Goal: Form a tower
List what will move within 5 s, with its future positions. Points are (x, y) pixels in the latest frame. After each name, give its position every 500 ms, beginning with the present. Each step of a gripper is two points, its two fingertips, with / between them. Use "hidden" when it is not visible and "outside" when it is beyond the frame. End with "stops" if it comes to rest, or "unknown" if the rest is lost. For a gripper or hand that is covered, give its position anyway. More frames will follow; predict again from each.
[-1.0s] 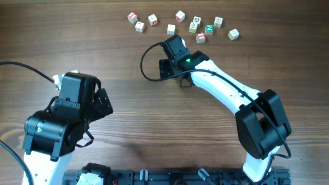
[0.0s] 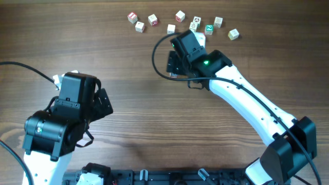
robot's right gripper: (176, 63)/(199, 67) (196, 70)/(196, 70) (188, 71)/(188, 71) (185, 72)/(185, 72) (183, 70)/(183, 70) (181, 72)/(181, 72) (180, 72)/(180, 72) (188, 72)/(188, 72) (229, 72)/(254, 81) (250, 87)/(278, 97) (251, 95)/(280, 97)

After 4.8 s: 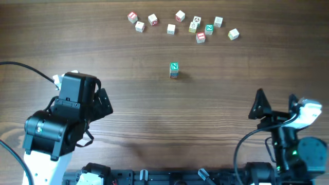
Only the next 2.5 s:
robot's left gripper: (64, 110)/(97, 99) (64, 110)/(97, 99) (64, 110)/(97, 100) (64, 110)/(98, 100) (67, 100)/(97, 92) (80, 100)/(106, 94)
robot's right gripper: (259, 90)/(289, 94) (248, 94)/(274, 97) (262, 91)/(288, 99) stops

